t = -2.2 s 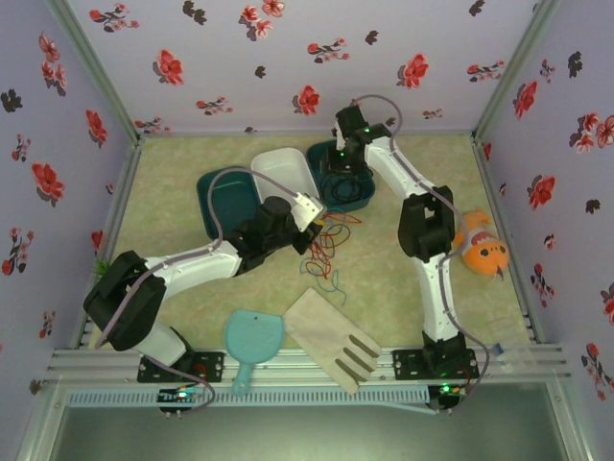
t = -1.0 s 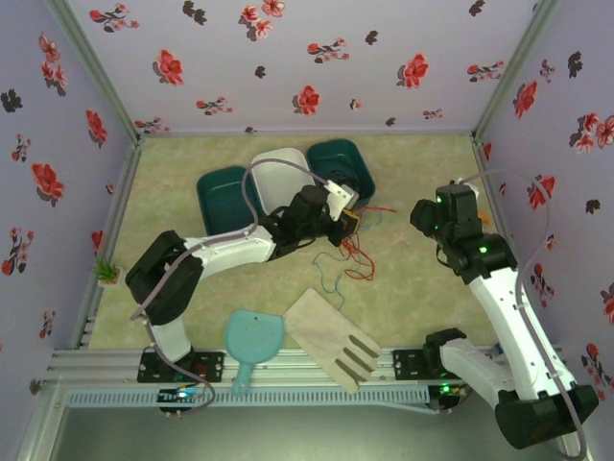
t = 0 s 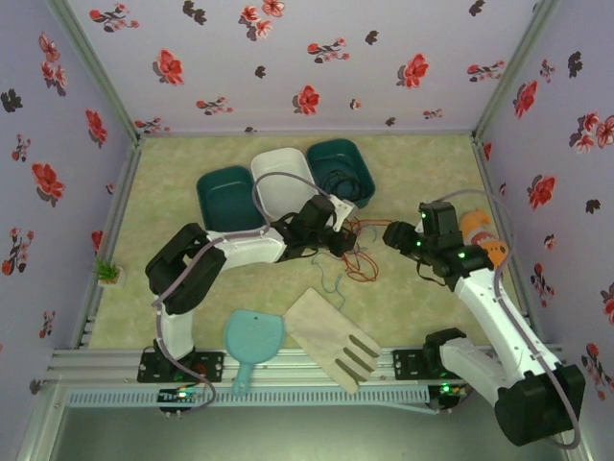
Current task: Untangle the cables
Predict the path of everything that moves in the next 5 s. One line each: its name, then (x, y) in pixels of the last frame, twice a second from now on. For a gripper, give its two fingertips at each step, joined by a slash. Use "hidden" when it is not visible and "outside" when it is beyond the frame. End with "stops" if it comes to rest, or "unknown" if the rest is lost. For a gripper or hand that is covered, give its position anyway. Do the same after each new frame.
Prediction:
red cable: (366, 232) (368, 232) (375, 228) (378, 226) (380, 224) (381, 220) (375, 204) (348, 180) (299, 145) (283, 124) (266, 130)
red cable: (360, 256) (362, 262) (368, 266) (372, 265) (376, 263) (379, 261) stops
red cable: (361, 262) (362, 269) (369, 272) (372, 270) (376, 268) (378, 265) stops
light blue cable: (342, 262) (345, 266) (349, 267) (352, 267) (355, 267) (357, 267) stops
robot's left gripper: (355, 238)/(356, 239) (363, 249)/(364, 250) (360, 252)/(368, 260) (349, 214)/(367, 231) (367, 205)/(376, 218) (372, 216)/(373, 216) (366, 188)/(367, 189) (331, 155)/(331, 156) (273, 96)/(274, 96) (247, 82)/(248, 83) (249, 92)/(250, 92)
robot's right gripper: (389, 233)/(405, 241) (383, 223)/(395, 229) (397, 217)/(397, 217) (404, 214)/(404, 214) (393, 217)/(394, 217) (388, 218)/(395, 219) (383, 231)/(393, 234) (394, 238)/(402, 241) (400, 242)/(411, 248) (401, 226)/(426, 238) (407, 221)/(440, 237)

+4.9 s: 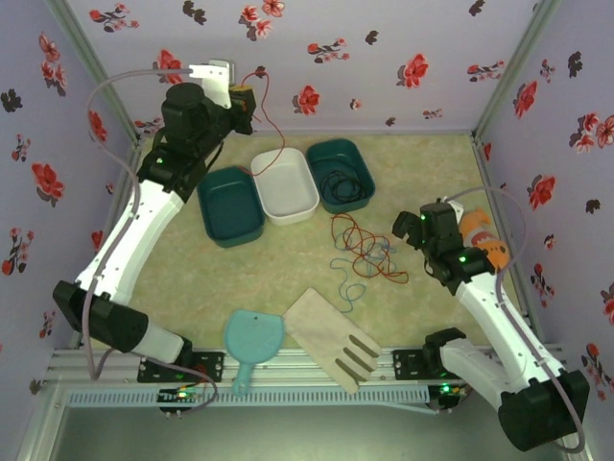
red cable: (265, 125) (272, 149) (278, 171) (281, 186) (283, 190) stops
robot's left gripper: (248, 89)/(249, 89) (259, 116)/(260, 116) (279, 151)/(280, 151) (281, 177)/(281, 177) (291, 182)/(291, 182) (285, 191)/(295, 193) (277, 182)/(302, 185) (273, 176)/(296, 179) (269, 190)/(301, 196) (267, 185)/(302, 190) (258, 185)/(293, 189)
robot's right gripper: (406, 221)/(439, 237) (409, 220)/(442, 236) (410, 222)/(443, 238) (409, 223)/(442, 239) (408, 223)/(442, 239) (407, 224)/(440, 240) (405, 222)/(439, 238) (405, 222)/(439, 238) (404, 238)/(433, 250) (386, 257)/(404, 263) (387, 259)/(392, 261)

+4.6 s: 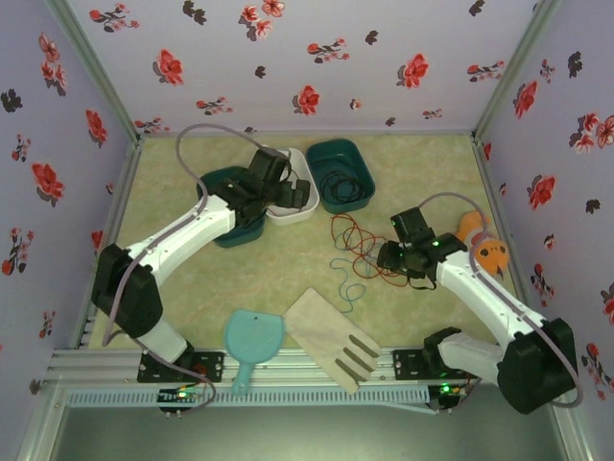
red cable: (378, 257) (378, 258) (389, 250) (395, 236) (404, 212) (417, 183) (429, 162) (402, 134) (374, 106) (326, 115) (293, 130)
red cable: (361, 243) (361, 243) (359, 241) (360, 241) (362, 243) (364, 246) (367, 254) stops
red cable: (378, 261) (378, 261) (382, 256) (383, 255) (384, 254) (387, 255) (396, 259) stops
light blue cable: (361, 266) (361, 266) (363, 264) (366, 266) (368, 266) (370, 268) (376, 274) stops
robot's left gripper: (267, 183)/(301, 188) (254, 185)/(289, 189) (243, 185)/(278, 186) (291, 194)/(320, 205) (324, 203)/(349, 222) (327, 200)/(352, 221) (330, 199)/(353, 221) (335, 199)/(357, 222) (284, 184)/(317, 198) (245, 188)/(281, 192) (241, 192)/(276, 194)
robot's right gripper: (385, 260)/(401, 265) (389, 259)/(391, 260) (402, 237)/(402, 237) (404, 218)/(404, 218) (411, 185)/(411, 185) (432, 148)/(432, 148) (456, 112)/(456, 112) (441, 81)/(441, 81) (380, 53)/(380, 53) (327, 45)/(327, 45) (291, 81)/(291, 81)

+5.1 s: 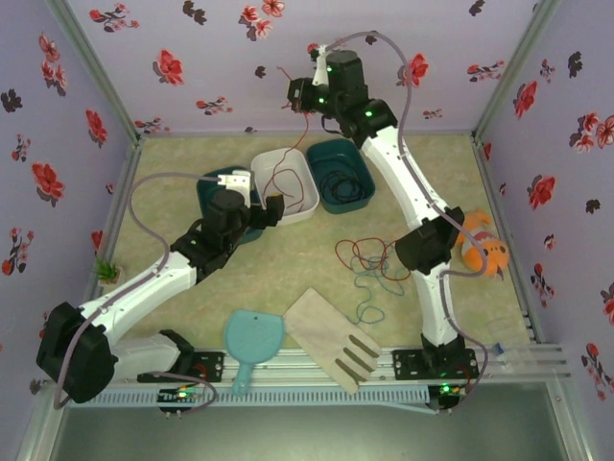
red cable: (291, 135) (289, 161) (287, 174) (286, 179) (286, 184) stops
robot's left gripper: (240, 192)/(276, 194) (229, 197)/(264, 195) (230, 201)/(264, 198) (233, 202)/(267, 200) (233, 202)/(267, 199) (232, 202)/(266, 199) (236, 201)/(270, 198) (289, 206)/(320, 210) (324, 237)/(346, 244) (331, 247)/(346, 252) (330, 254)/(337, 257)
robot's right gripper: (289, 90)/(289, 90) (284, 128)/(284, 128) (282, 152)/(282, 152) (279, 173)/(279, 173) (275, 179)/(282, 178) (277, 170)/(290, 167) (321, 174)/(342, 173) (392, 216)/(417, 225) (404, 230)/(438, 245) stops

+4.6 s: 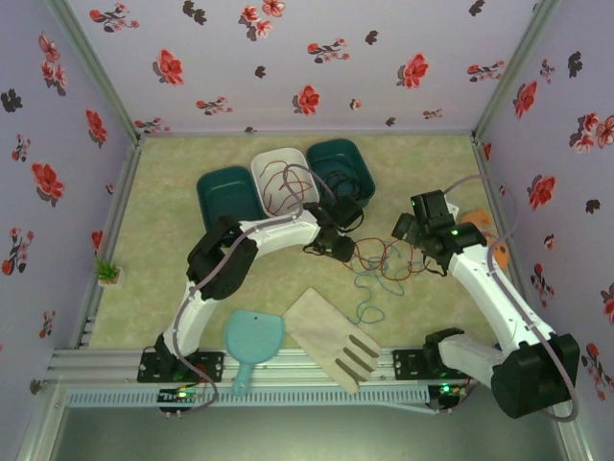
red cable: (367, 255) (365, 250) (363, 244) (355, 234) (326, 205) (297, 175) (284, 154) (282, 144) (282, 156) (283, 168) (287, 180)
red cable: (399, 262) (395, 263) (392, 263) (388, 263) (386, 262) stops
robot's left gripper: (329, 249)/(345, 255) (331, 254)/(332, 255) (328, 236)/(329, 236) (333, 213)/(333, 213) (308, 184)/(308, 184) (267, 145)/(267, 145) (243, 104)/(244, 104) (243, 90)/(243, 90) (248, 90)/(249, 90) (252, 124)/(253, 124) (268, 150)/(269, 150)
robot's right gripper: (406, 229)/(439, 246) (405, 228)/(438, 245) (385, 242)/(415, 258) (378, 245)/(408, 259) (382, 255)/(412, 271) (384, 257)/(414, 273) (391, 242)/(421, 259) (394, 237)/(425, 254) stops

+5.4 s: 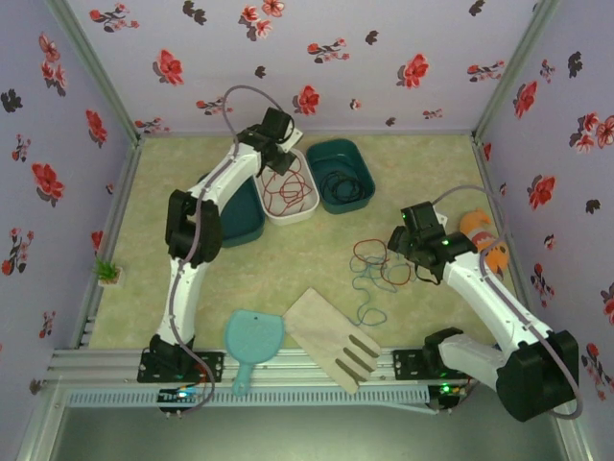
red cable: (290, 183) (290, 185) (288, 183) (287, 181) (287, 181) (287, 176) (287, 175) (289, 177) (289, 161) (289, 171) (289, 182)
robot's left gripper: (279, 160)/(279, 160) (277, 166)/(282, 170) (268, 150)/(281, 161) (270, 151)/(282, 160) (266, 160)/(283, 169) (266, 166)/(283, 171) (267, 168)/(284, 170) (276, 173)/(277, 173) (271, 153)/(272, 153) (270, 167)/(271, 167) (266, 185)/(267, 185)

